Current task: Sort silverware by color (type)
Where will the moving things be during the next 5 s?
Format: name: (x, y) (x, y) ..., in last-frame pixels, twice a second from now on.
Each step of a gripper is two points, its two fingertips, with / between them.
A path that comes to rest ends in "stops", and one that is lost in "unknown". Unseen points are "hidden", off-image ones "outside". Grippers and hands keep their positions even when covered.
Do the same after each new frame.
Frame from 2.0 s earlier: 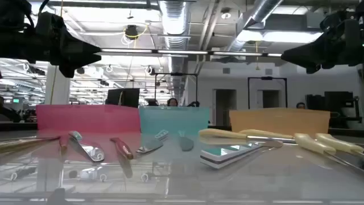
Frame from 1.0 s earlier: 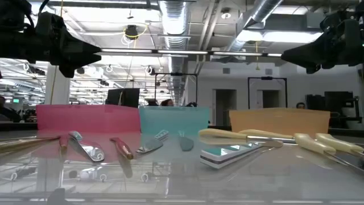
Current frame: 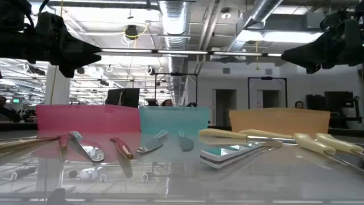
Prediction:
robot's left gripper: (100, 59)/(98, 52) (100, 60)/(98, 50) (100, 62)/(100, 51) (98, 41)/(97, 28) outside outside outside outside outside outside outside
robot's right gripper: (284, 57)/(281, 60) (284, 57)/(281, 60) (283, 54)/(281, 60) (284, 40)/(281, 48) (282, 19)/(281, 27) (252, 23)/(252, 29) (260, 77)/(262, 81) (271, 123)/(272, 124) (260, 127)/(266, 128) (261, 146)/(269, 144) (266, 143)/(268, 143)

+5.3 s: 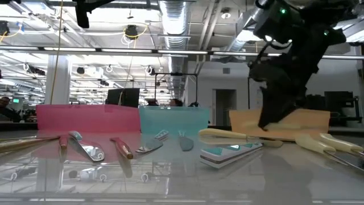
cream-handled knife: (279, 126) (274, 109) (269, 91) (266, 79) (272, 95) hidden hidden hidden (273, 114) (274, 115) (275, 117)
robot's left gripper: outside outside outside (115, 0)/outside (115, 9)/outside (114, 12)/(116, 0) (114, 12)/outside (114, 12)/(116, 1) (114, 13)/(116, 2) (114, 12)/(116, 1) (116, 10)/outside
robot's right gripper: (261, 127)/(264, 128) (247, 92)/(249, 94) (242, 67)/(244, 69) (246, 71)/(247, 71) (251, 95)/(251, 94) (257, 115)/(256, 114) (260, 126)/(259, 124) (258, 125)/(257, 123) (255, 111)/(254, 110) (257, 114)/(257, 112) (258, 114)/(258, 112)

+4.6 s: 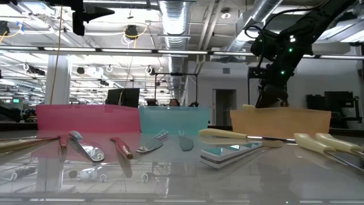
teal-and-white-handled knife: (236, 151) (236, 151) (236, 151) (236, 151) (236, 151) (236, 151) (236, 151) (236, 151) (234, 151) (228, 142) (216, 119)
cream-handled utensil: (323, 149) (323, 149) (323, 149) (323, 149) (323, 149) (323, 149) (323, 149) (323, 149) (323, 149) (329, 148) (343, 148)
robot's left gripper: (115, 12)/(116, 0) (116, 10)/outside (116, 9)/outside (116, 9)/outside (116, 9)/outside (116, 16)/(117, 4) (116, 19)/(116, 6) (115, 22)/(115, 10) (113, 28)/(114, 15) stops
robot's right gripper: (257, 114)/(257, 112) (259, 114)/(259, 113) (256, 110)/(257, 109) (244, 96)/(247, 97) (212, 46)/(215, 56) (217, 19)/(216, 34) outside/(193, 11) (252, 69)/(203, 77) (278, 170)/(223, 160) (249, 167)/(237, 165) (239, 149)/(234, 149)

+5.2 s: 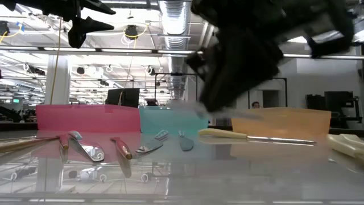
teal-and-white-handled knife: (212, 110) (194, 80) (176, 50) (171, 78) (173, 95) (180, 101) (184, 106) (184, 108) (184, 109) hidden hidden
teal plastic bin: (174, 120) (174, 120) (174, 120) (174, 120) (174, 120) (174, 120) (183, 120) (189, 120) stops
robot's left gripper: (113, 27)/(114, 15) (113, 28)/(115, 15) (113, 28)/(115, 15) (113, 28)/(115, 15) (113, 31)/(115, 19) (112, 32)/(115, 21) (112, 33)/(115, 22) (112, 33)/(115, 22) (109, 40)/(113, 29) (110, 37)/(111, 26) (106, 59)/(108, 48)
robot's right gripper: (213, 107)/(209, 108) (165, 39)/(166, 40) (167, 42)/(168, 43) (158, 69)/(159, 70) (160, 90)/(161, 90) (165, 95)/(166, 96) (172, 107)/(173, 107) (172, 110)/(174, 111) (170, 111)/(174, 112) (167, 87)/(174, 89) (181, 32)/(185, 35)

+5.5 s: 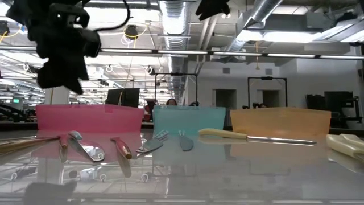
pink-and-gold utensil: (24, 140) (24, 140) (24, 140) (24, 140) (24, 140) (24, 140) (24, 140) (24, 141) (41, 112) (68, 63) (107, 15)
robot's left gripper: (80, 93)/(84, 81) (35, 79)/(44, 64) (12, 20)/outside (1, 44)/(13, 30) outside outside outside outside outside (68, 69)/(68, 69) (115, 2)/(115, 2)
robot's right gripper: (196, 15)/(199, 20) (196, 16)/(199, 20) (195, 15)/(199, 20) (197, 16)/(201, 21) (201, 20)/(204, 24) (202, 21)/(204, 25) (201, 21)/(204, 25) (201, 21)/(204, 25) (200, 20)/(203, 24) outside/(198, 8) outside

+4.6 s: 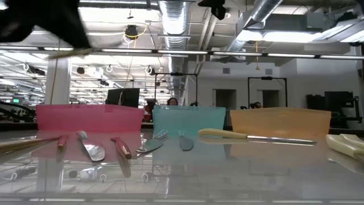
pink-and-gold utensil: (74, 53) (115, 6) (126, 4) (140, 2) hidden hidden hidden hidden hidden (123, 53) (106, 92)
robot's left gripper: (88, 50)/(88, 50) outside outside outside outside outside outside outside outside outside outside
robot's right gripper: outside/(198, 4) outside outside outside outside outside outside outside (150, 8)/(150, 9) (118, 40)/(119, 40) (105, 81)/(106, 81)

